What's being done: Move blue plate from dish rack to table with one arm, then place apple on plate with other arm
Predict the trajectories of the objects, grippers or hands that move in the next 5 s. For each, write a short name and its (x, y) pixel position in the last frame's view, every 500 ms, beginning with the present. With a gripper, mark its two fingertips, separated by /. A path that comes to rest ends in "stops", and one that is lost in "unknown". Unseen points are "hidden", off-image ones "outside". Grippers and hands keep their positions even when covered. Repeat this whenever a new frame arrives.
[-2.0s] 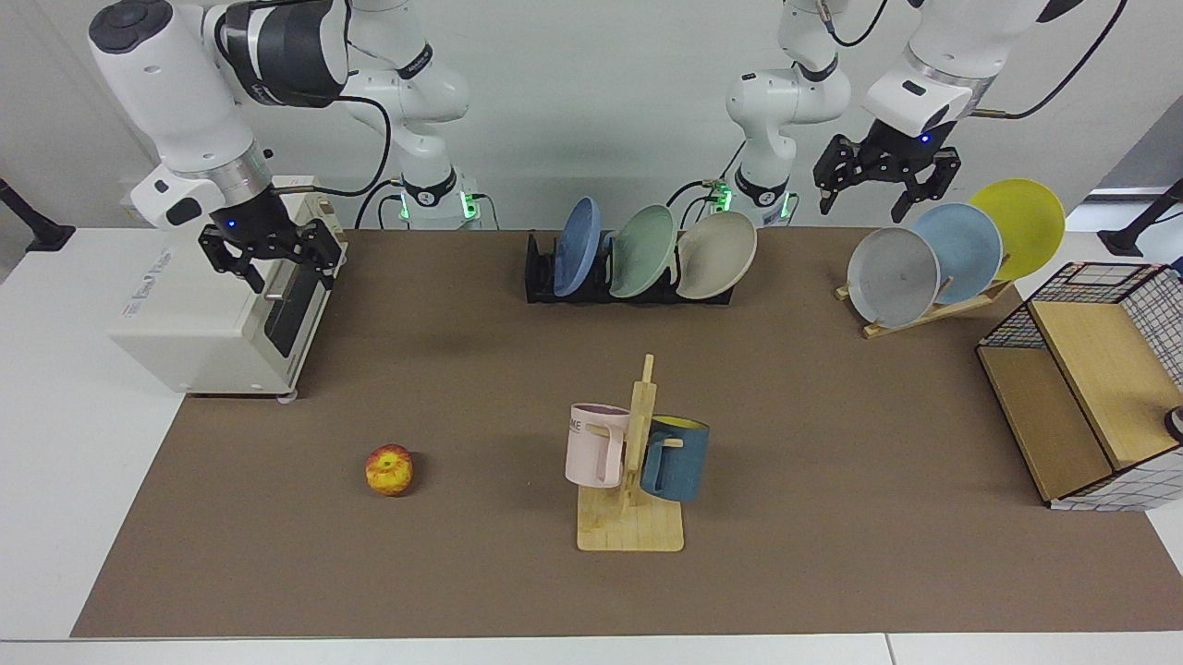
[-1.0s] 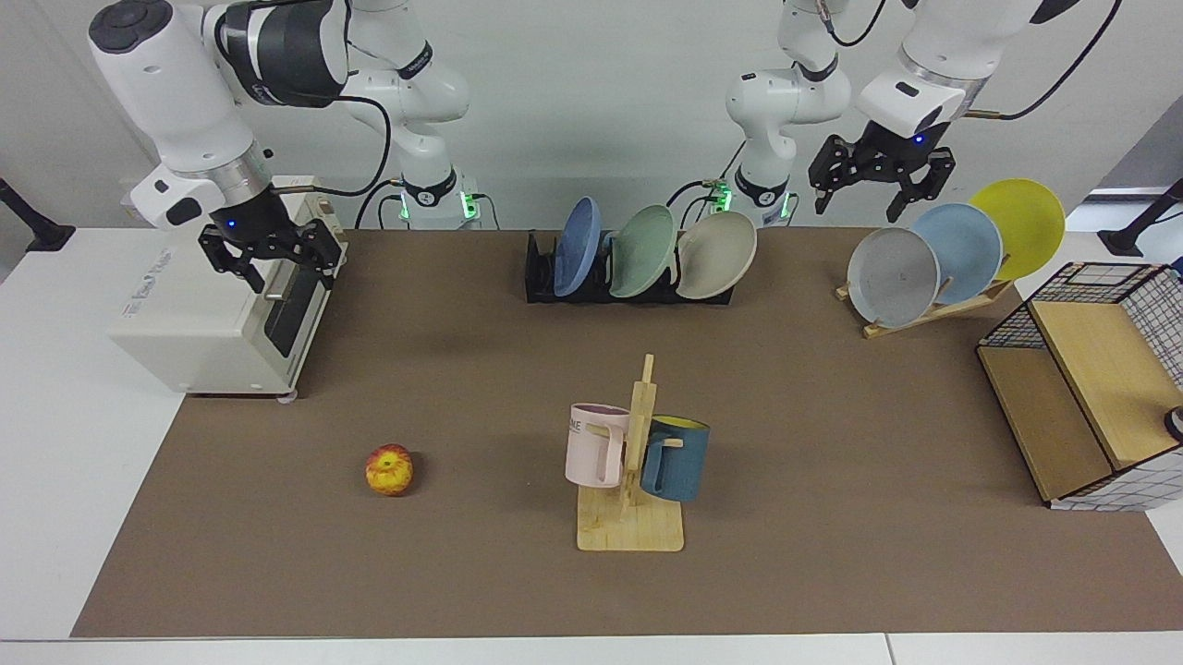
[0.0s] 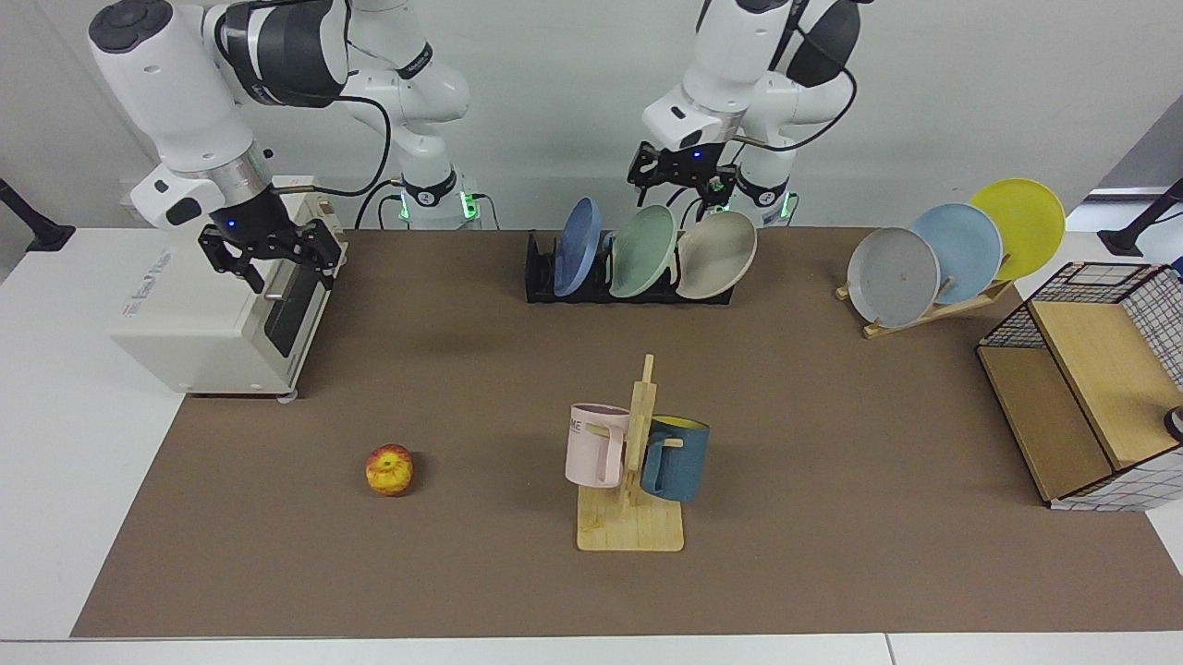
blue plate: (577, 248) (577, 248) (577, 250) (577, 250) (586, 248) (618, 266) (658, 314) (669, 337) (657, 365) (640, 376) (631, 377)
red-yellow apple: (388, 469) (388, 469) (388, 469) (388, 469) (388, 469) (389, 469) (390, 469) (384, 465) (351, 398) (337, 376) (335, 375)
robot's left gripper: (648, 204)/(702, 218) (583, 221)/(631, 231) (569, 236)/(604, 243) (584, 237)/(590, 239) (598, 222)/(605, 224) (658, 266)/(666, 268) (696, 318)/(702, 321) (690, 345)/(694, 349) (674, 374)/(677, 377) (658, 381)/(668, 389) (658, 374)/(678, 385)
robot's right gripper: (265, 291)/(330, 287) (258, 337)/(323, 335) (297, 418)/(356, 413) (347, 465)/(403, 458) (357, 490)/(413, 480) (363, 493)/(419, 483) (379, 493)/(416, 486) (370, 485)/(408, 478) (338, 414)/(379, 405) (324, 398)/(364, 390) (326, 398)/(366, 390)

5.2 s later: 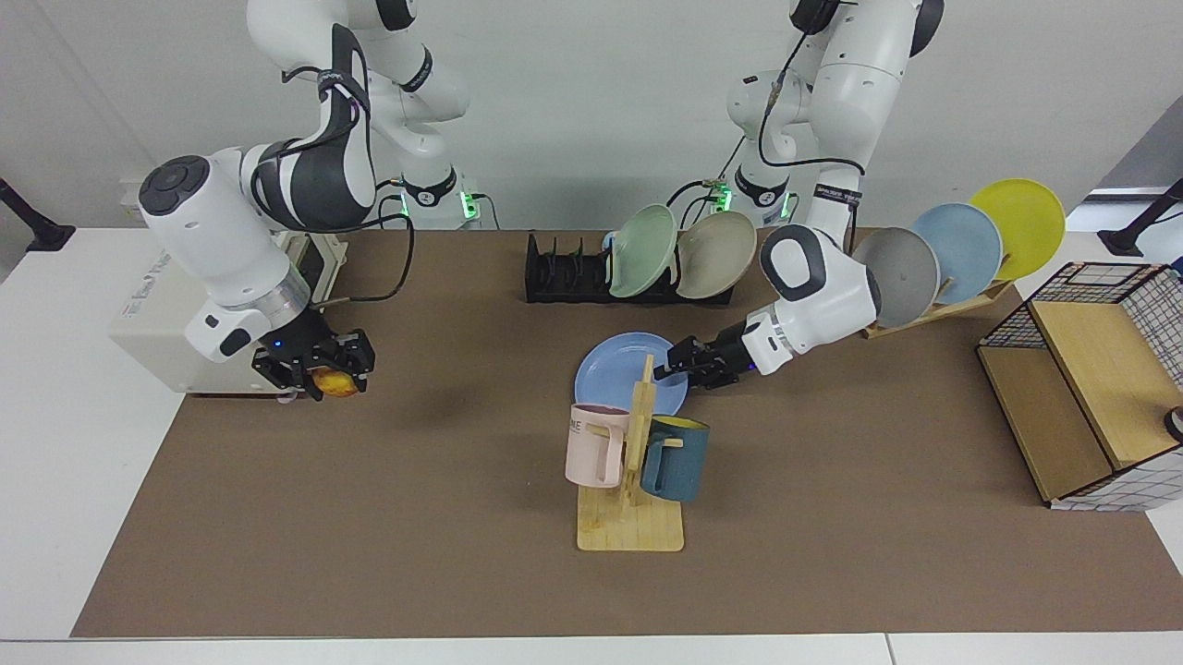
red-yellow apple: (335, 375) (379, 372) (477, 358) (575, 346) (614, 363) (619, 371) stops
robot's left gripper: (660, 368)/(682, 379) (675, 346)/(704, 355) (738, 268)/(785, 274) (798, 225)/(862, 228) (804, 219)/(870, 221) (829, 219)/(893, 218) (861, 223)/(922, 218) stops
robot's right gripper: (334, 398)/(374, 390) (350, 396)/(390, 389) (461, 377)/(500, 374) (574, 362)/(611, 359) (602, 391)/(636, 388) (608, 393)/(641, 390) (606, 395)/(639, 392) (595, 395)/(645, 390) (510, 383)/(568, 382) (362, 329)/(424, 325) (276, 291)/(337, 288)

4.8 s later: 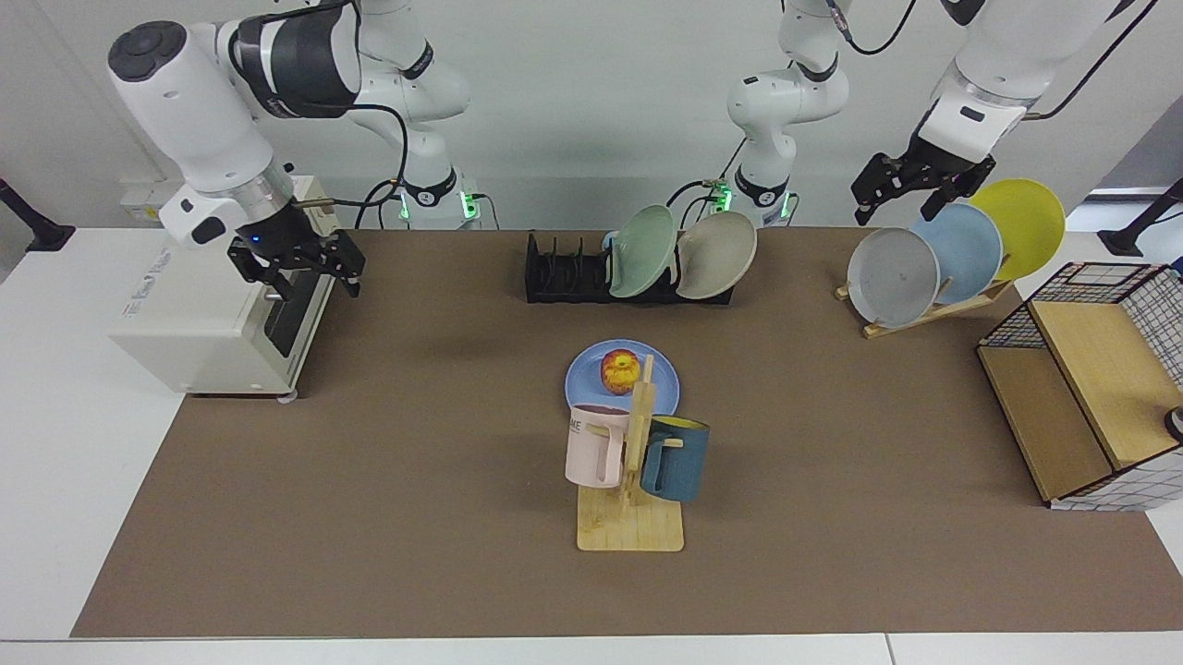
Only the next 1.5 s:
robot's right gripper: (297, 300)/(359, 296) (260, 291)/(323, 290) stops

